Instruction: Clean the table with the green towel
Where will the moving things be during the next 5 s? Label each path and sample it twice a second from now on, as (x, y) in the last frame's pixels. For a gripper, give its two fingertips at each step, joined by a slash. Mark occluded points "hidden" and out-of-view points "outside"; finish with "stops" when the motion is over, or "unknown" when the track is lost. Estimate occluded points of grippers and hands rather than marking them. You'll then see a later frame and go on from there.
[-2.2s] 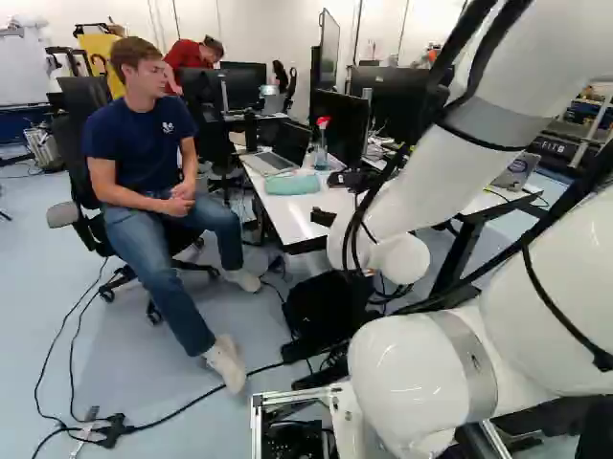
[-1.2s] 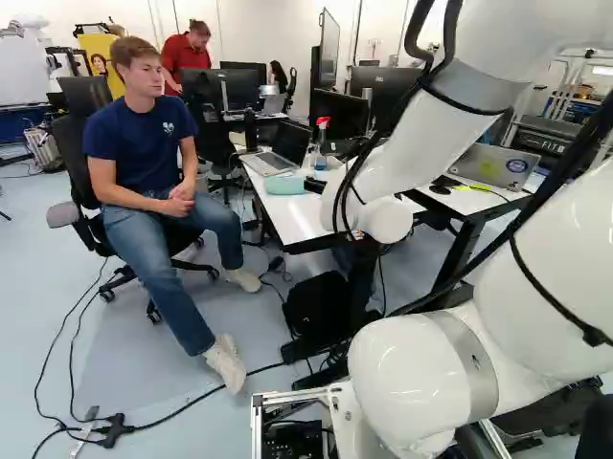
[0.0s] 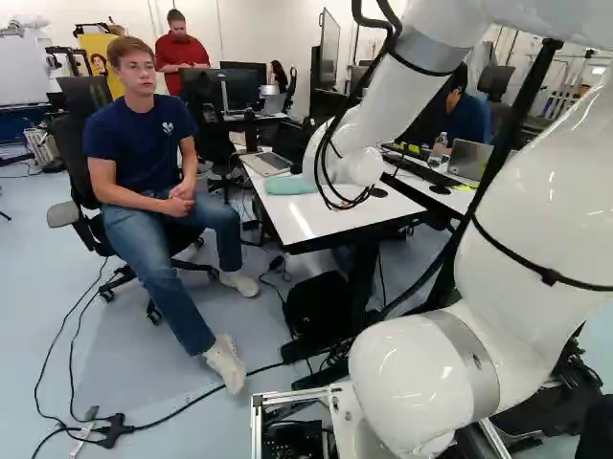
robot's right gripper: (296, 169)/(333, 167) (290, 170)/(326, 168) (285, 171)/(321, 170) (280, 168)/(315, 168) (277, 160)/(311, 160) (277, 169)/(310, 168) (277, 176)/(309, 176) (277, 182)/(308, 181) (277, 185)/(307, 184) (283, 186)/(300, 186) (289, 187)/(294, 187)

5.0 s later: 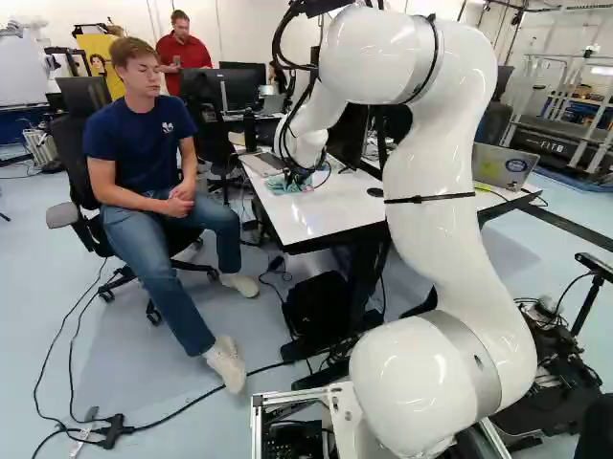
green towel: (289, 184) (290, 181) (290, 178) (293, 171) (300, 169) (312, 172) (325, 175) (339, 178) (351, 180) stops
robot's right gripper: (289, 187)/(294, 187) (289, 182)/(294, 181) (289, 173)/(294, 173) (290, 165)/(295, 165) (298, 162)/(303, 163) (311, 166)/(316, 166) (324, 168)/(330, 168) (338, 170)/(343, 171) (352, 172)/(358, 173) stops

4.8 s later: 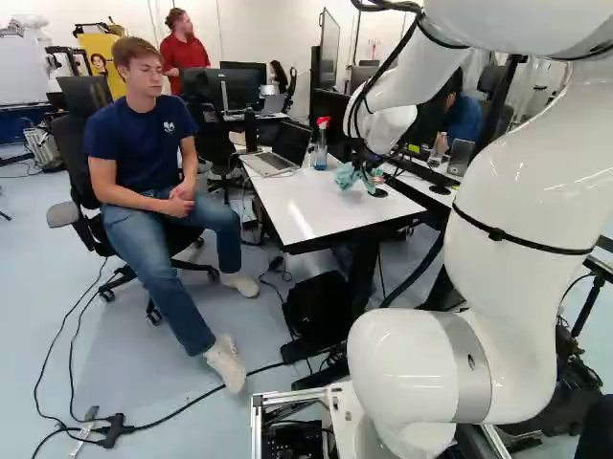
green towel: (355, 178) (355, 186) (354, 193) (354, 194) (354, 194) (352, 194) (348, 193) (341, 195) (351, 199) (357, 197) (359, 194)
robot's right gripper: (355, 171)/(361, 172) (354, 178)/(359, 179) (352, 187)/(358, 188) (352, 193)/(357, 194) (352, 193)/(357, 194) (351, 195)/(357, 196) (345, 192)/(350, 192) (339, 195)/(344, 195) (351, 198)/(356, 199) (363, 197)/(368, 198) (361, 191)/(366, 192)

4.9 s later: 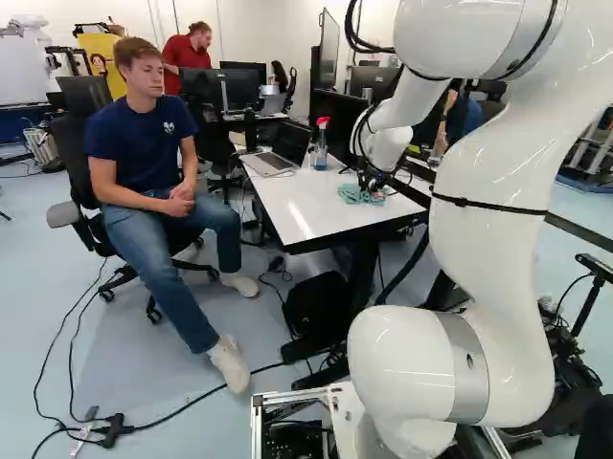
green towel: (361, 195) (352, 190) (343, 187) (343, 191) (355, 195) (357, 193) (346, 190) (338, 191) (343, 195) (349, 194) (344, 189)
robot's right gripper: (362, 192)/(367, 193) (353, 187)/(358, 187) (342, 185)/(347, 185) (343, 189)/(348, 190) (356, 193)/(361, 194) (357, 190)/(362, 191) (345, 186)/(350, 187) (336, 189)/(341, 190) (344, 194)/(349, 195) (351, 191)/(356, 192) (345, 186)/(350, 186)

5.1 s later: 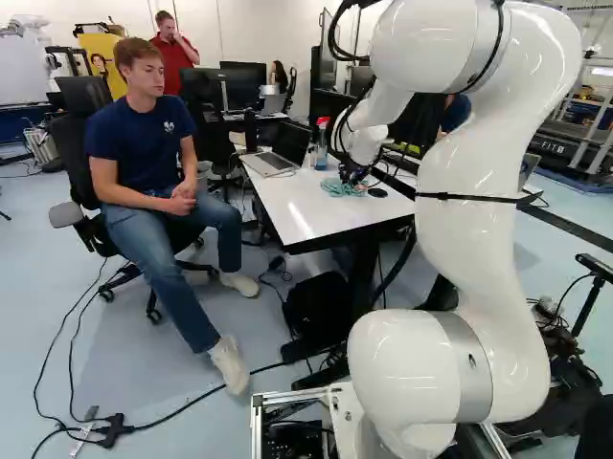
robot's right gripper: (343, 185)/(348, 185) (338, 184)/(343, 184) (343, 189)/(348, 190) (355, 193)/(360, 194) (352, 188)/(357, 189) (344, 189)/(349, 190) (345, 184)/(350, 184) (347, 179)/(353, 179) (348, 180)/(353, 181) (345, 184)/(350, 186) (345, 177)/(351, 180)

